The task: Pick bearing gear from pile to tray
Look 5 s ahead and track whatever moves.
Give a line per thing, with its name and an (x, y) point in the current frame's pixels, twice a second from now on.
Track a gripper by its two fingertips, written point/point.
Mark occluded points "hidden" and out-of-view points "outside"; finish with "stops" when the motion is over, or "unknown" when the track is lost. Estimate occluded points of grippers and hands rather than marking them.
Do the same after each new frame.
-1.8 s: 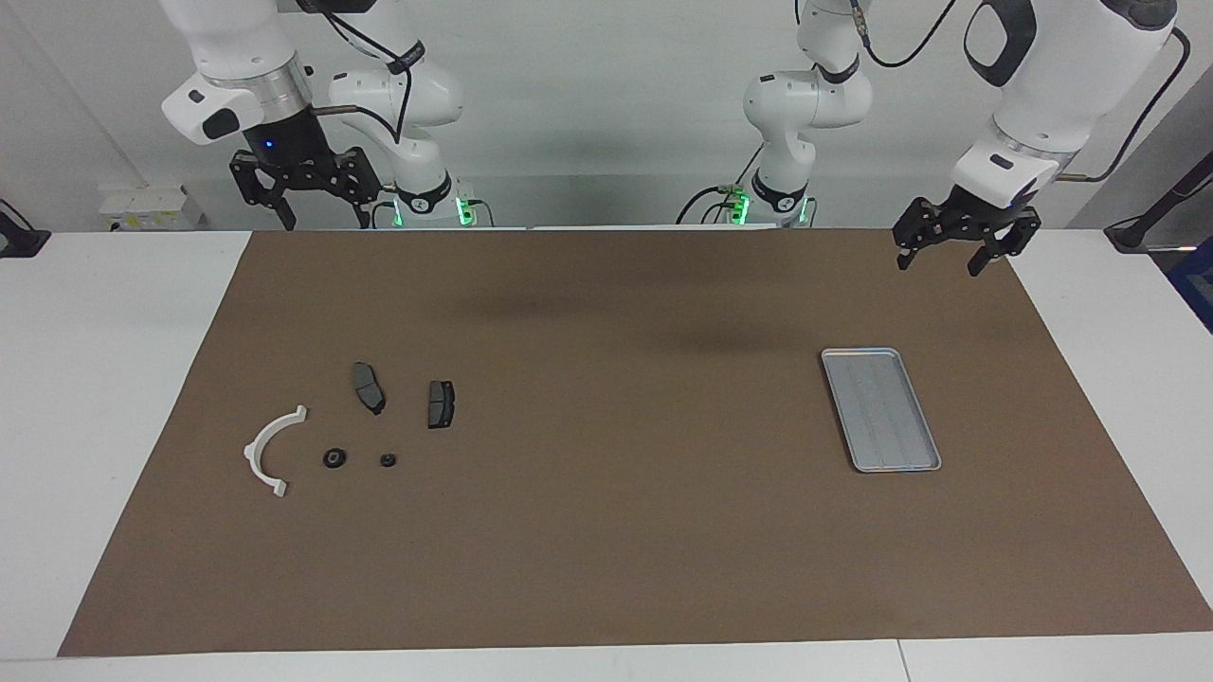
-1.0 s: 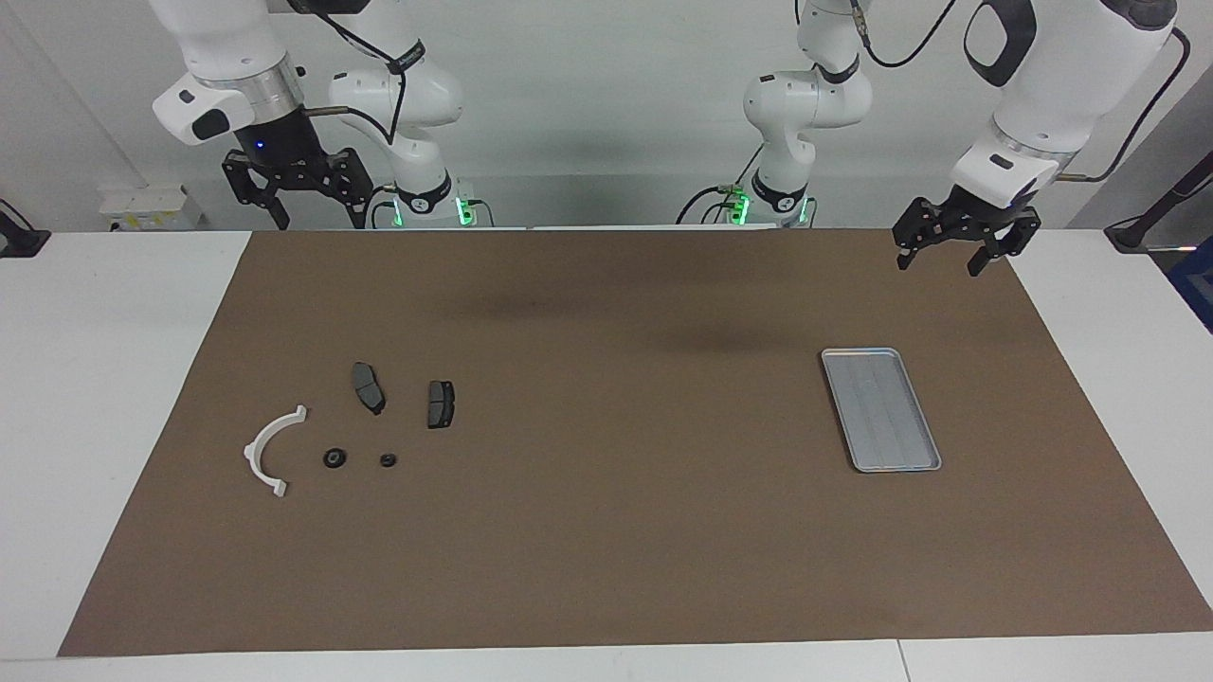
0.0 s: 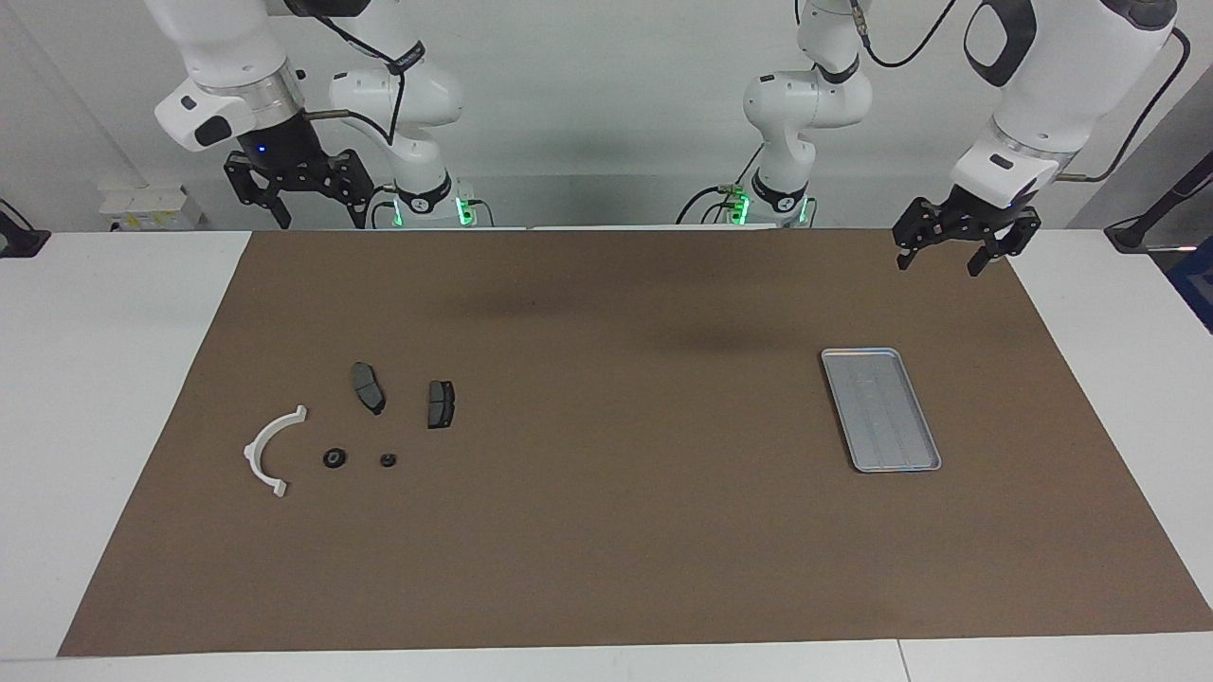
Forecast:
robot's right gripper: (290, 224)/(358, 224) (281, 216)/(353, 215) (274, 218)/(347, 217) (271, 219)/(345, 218) (271, 217)/(345, 216) (269, 221)/(344, 220) (267, 225)/(342, 223) (263, 239)/(339, 237) (262, 239)/(338, 238) (238, 265)/(316, 269) (233, 341)/(306, 346)

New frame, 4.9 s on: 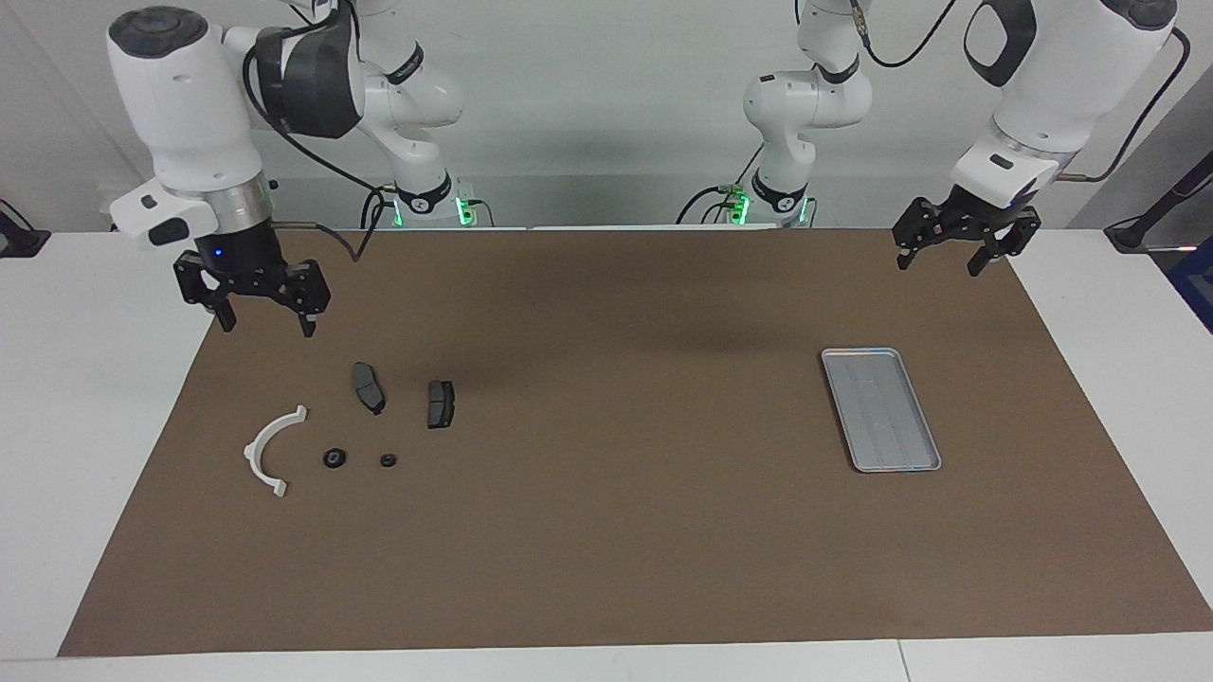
robot's right gripper: (233, 327)/(308, 332) (254, 390)/(321, 397) (288, 423)/(347, 434) (301, 440)/(357, 454) (303, 458)/(355, 473) (318, 453)/(369, 464) (307, 455)/(358, 465) (310, 453)/(355, 462) (314, 452)/(351, 459) (325, 454)/(343, 457) (321, 451)/(341, 455)

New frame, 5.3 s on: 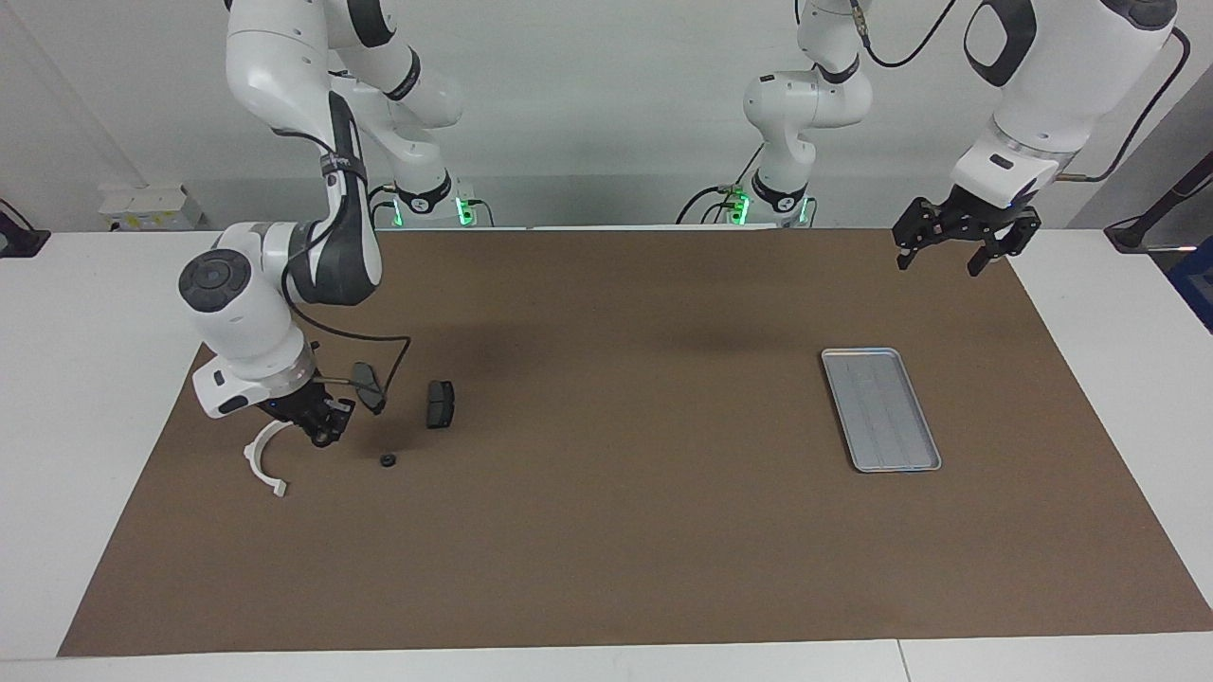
larger black bearing gear: (322, 438) (392, 376) (482, 336) (552, 337) (600, 362) (621, 375) (624, 388) stops
robot's right gripper: (316, 429)/(337, 432) (364, 369)/(387, 372) (474, 330)/(495, 337) (556, 325)/(575, 332) (593, 357)/(610, 365) (617, 375)/(633, 382) (617, 387)/(633, 394) (618, 389)/(634, 396) (616, 388)/(635, 397) (600, 380)/(643, 402) (570, 387)/(617, 411)

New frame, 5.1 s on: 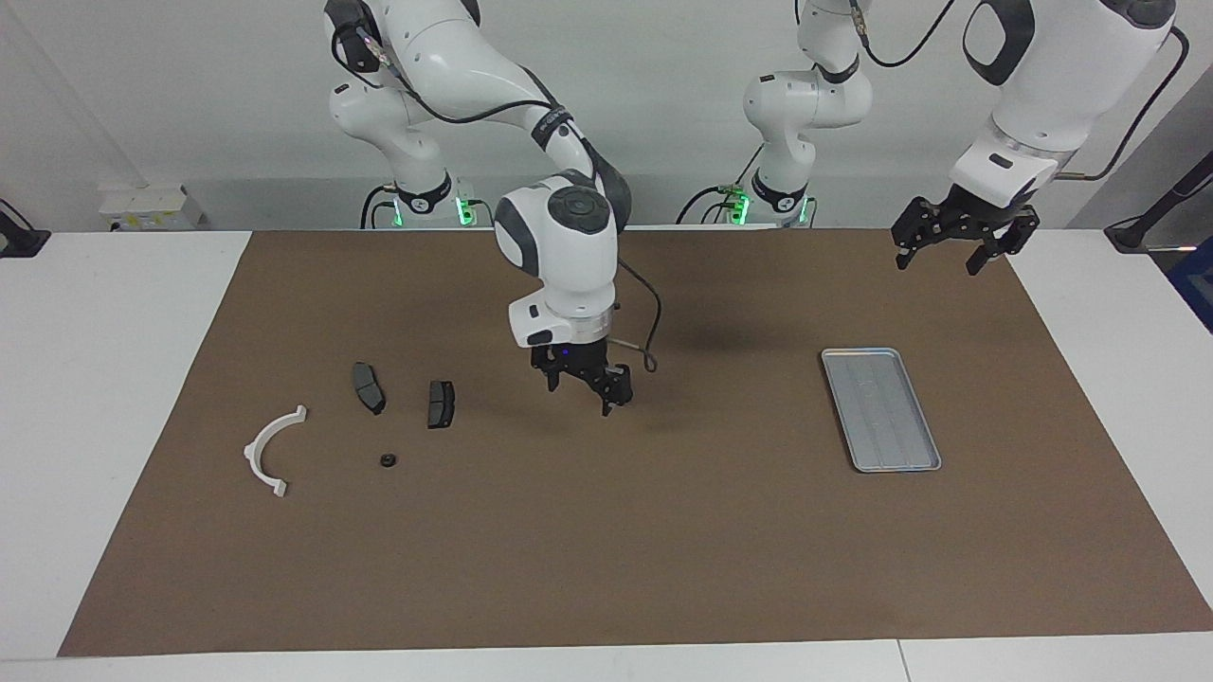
robot's left gripper: (905, 264)/(971, 268) (909, 267)/(971, 263) (864, 283)/(923, 276) (747, 331)/(803, 322) (681, 378)/(733, 364) (669, 395)/(720, 382) (648, 403)/(699, 392) (622, 397)/(672, 388) (608, 390)/(658, 383) (603, 389)/(652, 383) (600, 399)/(648, 392)
robot's right gripper: (553, 390)/(603, 412) (504, 392)/(561, 404) (483, 395)/(541, 409) (464, 407)/(523, 417) (465, 403)/(525, 411) (447, 400)/(508, 406) (380, 389)/(445, 392) (326, 386)/(392, 385) (355, 410)/(416, 410) (367, 427)/(424, 432) (366, 427)/(422, 431)

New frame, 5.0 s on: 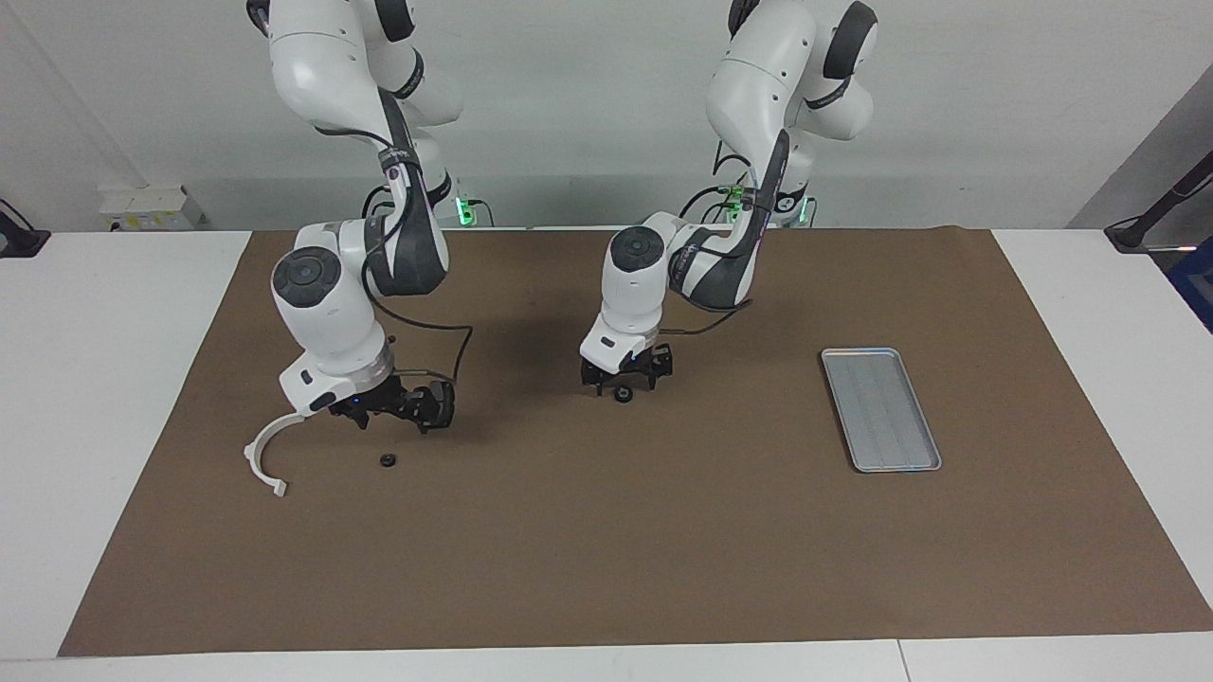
larger black bearing gear: (622, 394) (623, 395) (625, 396) (662, 402) (747, 385) (847, 359) (903, 371) (899, 378) (887, 381) (877, 381) (866, 383)
smaller black bearing gear: (387, 460) (387, 460) (387, 460) (387, 460) (387, 460) (387, 460) (390, 462) (392, 464) (395, 457) (414, 418) (517, 356)
robot's left gripper: (600, 398)/(648, 392) (601, 400)/(647, 394) (617, 405)/(638, 401) (651, 413)/(673, 408) (744, 385)/(768, 380) (878, 361)/(904, 362) (902, 378)/(926, 380) (890, 384)/(913, 386) (877, 385)/(900, 388) (867, 387)/(889, 390) (855, 388)/(876, 391)
robot's right gripper: (366, 426)/(422, 430) (363, 441)/(417, 446) (359, 452)/(411, 458) (364, 465)/(412, 470) (370, 467)/(407, 471) (375, 464)/(403, 468) (383, 466)/(395, 468) (385, 466)/(398, 468) (381, 450)/(395, 451) (411, 399)/(427, 400) (511, 350)/(525, 354)

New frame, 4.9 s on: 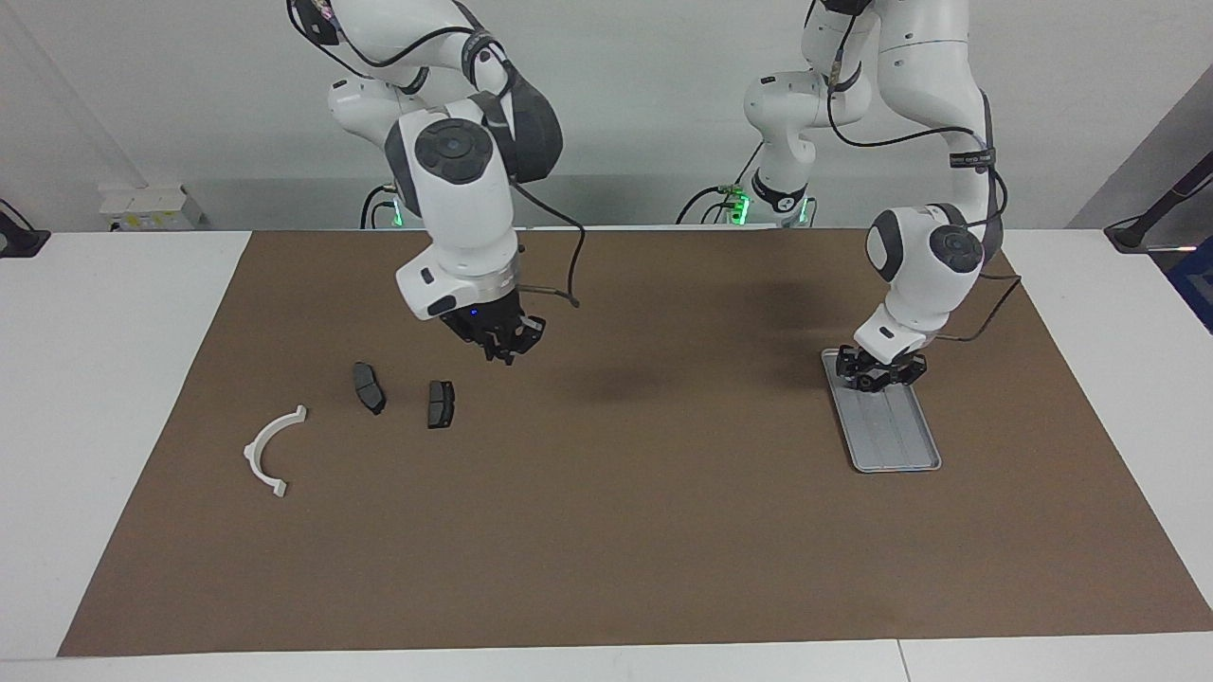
smaller black bearing gear: (508, 358) (556, 349) (604, 339) (623, 370) (633, 384) stops
robot's left gripper: (856, 388)/(878, 390) (841, 386)/(877, 391) (836, 384)/(886, 388) (813, 385)/(864, 384) (804, 386)/(855, 383) (784, 387)/(834, 383) (766, 388)/(816, 384) (726, 382)/(775, 376) (658, 386)/(707, 378) (624, 404)/(673, 395) (618, 400)/(667, 391)
robot's right gripper: (491, 358)/(506, 361) (576, 329)/(590, 333) (599, 350)/(611, 354) (611, 372)/(623, 376) (625, 384)/(637, 389) (626, 391)/(638, 395) (592, 388)/(637, 409) (517, 383)/(571, 401) (435, 387)/(496, 397) (368, 399)/(434, 401) (359, 399)/(425, 400)

